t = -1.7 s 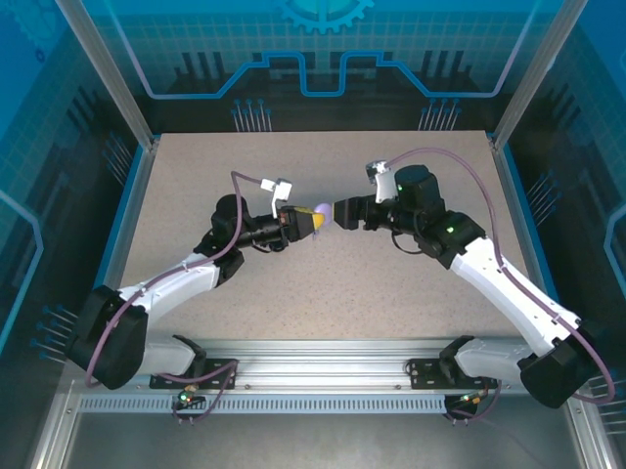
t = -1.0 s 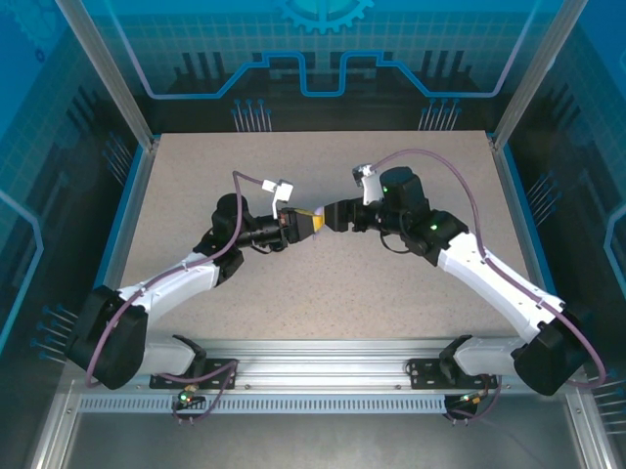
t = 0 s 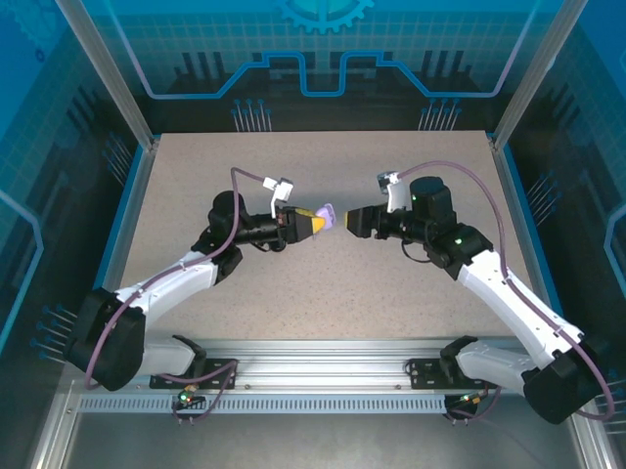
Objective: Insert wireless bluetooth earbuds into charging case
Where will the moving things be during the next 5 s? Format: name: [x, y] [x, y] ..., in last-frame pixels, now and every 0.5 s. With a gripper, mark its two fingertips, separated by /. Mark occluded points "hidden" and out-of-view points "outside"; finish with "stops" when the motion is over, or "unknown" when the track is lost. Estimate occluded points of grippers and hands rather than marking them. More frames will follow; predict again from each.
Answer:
purple earbud charging case: [325, 216] [326, 215] [327, 215] [328, 214] [329, 212] [341, 207] [358, 199] [353, 195] [344, 186] [337, 182] [336, 184]
robot's left gripper: [323, 216]/[325, 218] [327, 213]/[327, 216] [327, 213]/[327, 216] [327, 213]/[327, 215] [327, 211]/[327, 215] [314, 196]/[322, 205] [313, 173]/[327, 188] [315, 186]/[330, 201] [324, 186]/[337, 200] stops
robot's right gripper: [347, 210]/[365, 209] [343, 215]/[356, 212] [341, 213]/[352, 211] [335, 212]/[344, 211] [337, 210]/[337, 210] [353, 203]/[353, 203] [371, 197]/[371, 197] [367, 191]/[367, 191] [358, 181]/[358, 181] [350, 176]/[350, 176] [348, 179]/[348, 179]

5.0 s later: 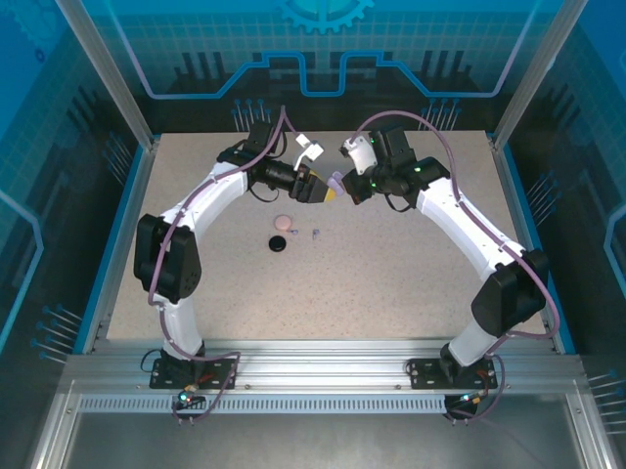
purple earbud charging case: [336, 184] [335, 183] [334, 183] [332, 183] [325, 183] [306, 172] [281, 164] [265, 164] stops
robot's left gripper: [328, 187]/[335, 196] [330, 190]/[335, 197] [331, 189]/[335, 194] [332, 191]/[334, 193] [329, 190]/[330, 192] [305, 175]/[307, 177] [284, 170]/[288, 171] [264, 169]/[268, 171] stops
robot's right gripper: [348, 179]/[348, 179] [347, 179]/[347, 179] [346, 178]/[346, 178] [345, 177]/[345, 177] [341, 173]/[348, 170] [341, 174]/[361, 169] [295, 215]/[318, 212] [292, 224]/[315, 221] stops

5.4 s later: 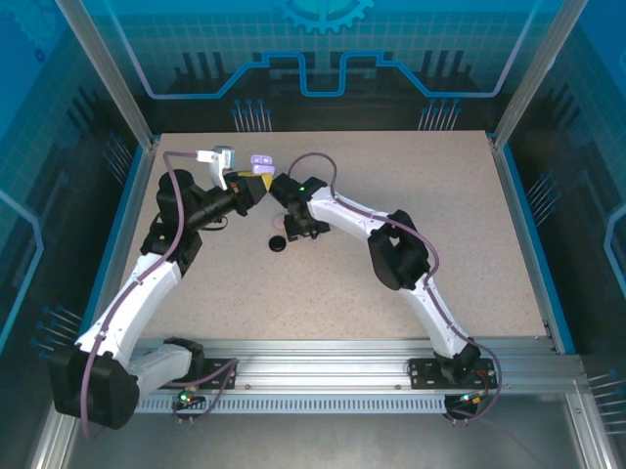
purple earbud charging case: [262, 166] [262, 166] [262, 166] [262, 166] [262, 166] [262, 166] [262, 166] [269, 171] [285, 181] [303, 186] [313, 186]
robot's left gripper: [264, 172]/[268, 174] [264, 172]/[268, 174] [264, 172]/[268, 174] [264, 172]/[268, 174] [264, 172]/[268, 174] [264, 172]/[268, 174] [264, 172]/[268, 174] [267, 175]/[271, 176] [286, 185]/[289, 188] [305, 188]/[308, 193] [317, 188]/[321, 195]
robot's right gripper: [298, 231]/[319, 226] [291, 218]/[310, 215] [306, 224]/[323, 226] [315, 229]/[328, 231] [314, 231]/[325, 233] [315, 233]/[324, 235] [314, 232]/[320, 233] [319, 231]/[322, 232] [331, 194]/[335, 195] [356, 157]/[360, 158] [357, 164]/[362, 165]

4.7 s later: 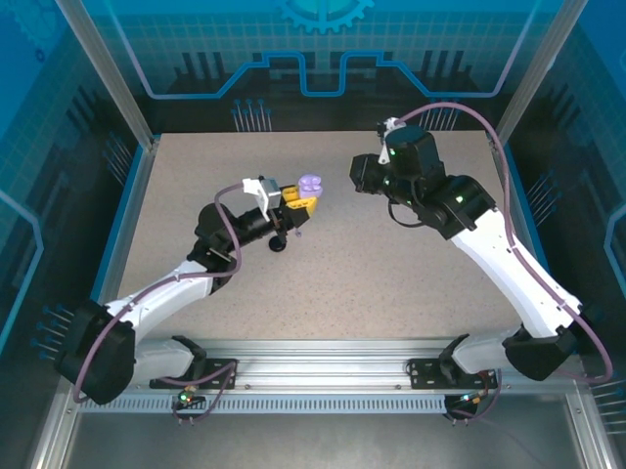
purple earbud charging case: [310, 187] [315, 186] [319, 185] [319, 185] [318, 184] [317, 183] [315, 183] [311, 184] [300, 185] [286, 181] [284, 183]
purple wireless earbud: hidden hidden [325, 187] [323, 187] hidden hidden hidden [318, 185] [307, 185] [291, 180] [290, 182]
robot's left gripper: [311, 189]/[314, 195] [320, 187]/[324, 194] [321, 185]/[325, 192] [321, 185]/[325, 192] [320, 185]/[325, 192] [320, 185]/[325, 192] [317, 182]/[321, 188] [311, 184]/[316, 191] [302, 187]/[307, 192] [285, 182]/[291, 187] [283, 184]/[288, 189]
robot's right gripper: [358, 159]/[363, 160] [348, 169]/[353, 170] [332, 175]/[337, 175] [329, 174]/[334, 173] [328, 176]/[333, 175] [321, 177]/[337, 177] [332, 154]/[360, 156] [356, 158]/[384, 166] [318, 194]/[344, 198] [290, 224]/[308, 220] [292, 228]/[307, 225]

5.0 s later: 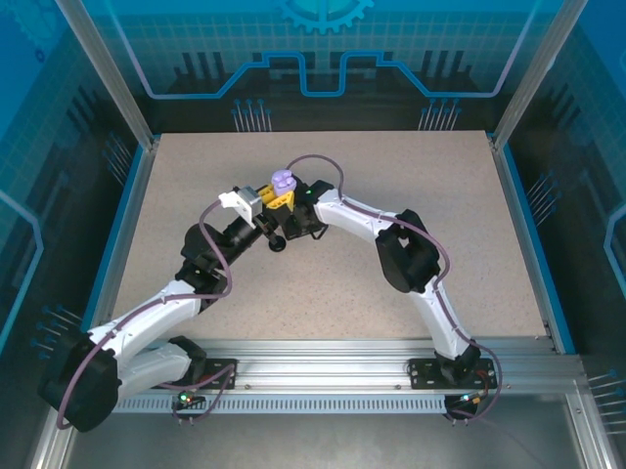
robot's right gripper: [292, 228]/[306, 225] [292, 230]/[304, 227] [294, 229]/[304, 226] [297, 229]/[303, 227] [316, 234]/[321, 233] [333, 242]/[339, 241] [332, 242]/[339, 242] [339, 255]/[347, 254] [323, 273]/[337, 274] [320, 279]/[333, 281] [320, 280]/[332, 281]

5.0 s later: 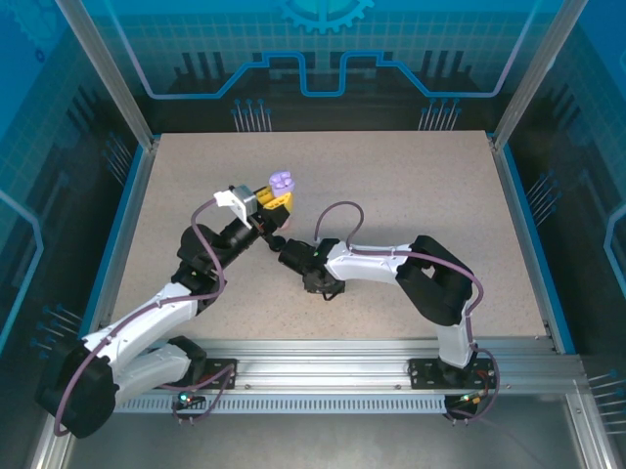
purple earbud charging case: [281, 184] [281, 184] [281, 184] [281, 184] [281, 184] [281, 184] [281, 184] [287, 188] [300, 193] [311, 188] [312, 186]
purple wireless earbud: [288, 182] [288, 182] [288, 182] [288, 182] [288, 182] [288, 182] [288, 182] [294, 186] [307, 193] [317, 188] hidden
robot's left gripper: [282, 186]/[287, 190] [282, 186]/[287, 190] [282, 186]/[287, 190] [282, 186]/[287, 190] [282, 186]/[287, 190] [282, 186]/[287, 190] [282, 186]/[287, 190] [287, 189]/[292, 194] [301, 195]/[305, 200] [312, 189]/[316, 195] [314, 187]/[318, 193]
robot's right gripper: [320, 280]/[332, 281] [322, 282]/[333, 283] [319, 278]/[331, 280] [319, 278]/[330, 281] [320, 279]/[329, 281] [321, 279]/[328, 281] [326, 278]/[330, 279] [345, 240]/[349, 242] [360, 180]/[365, 181] [340, 162]/[345, 161] [319, 170]/[324, 168]

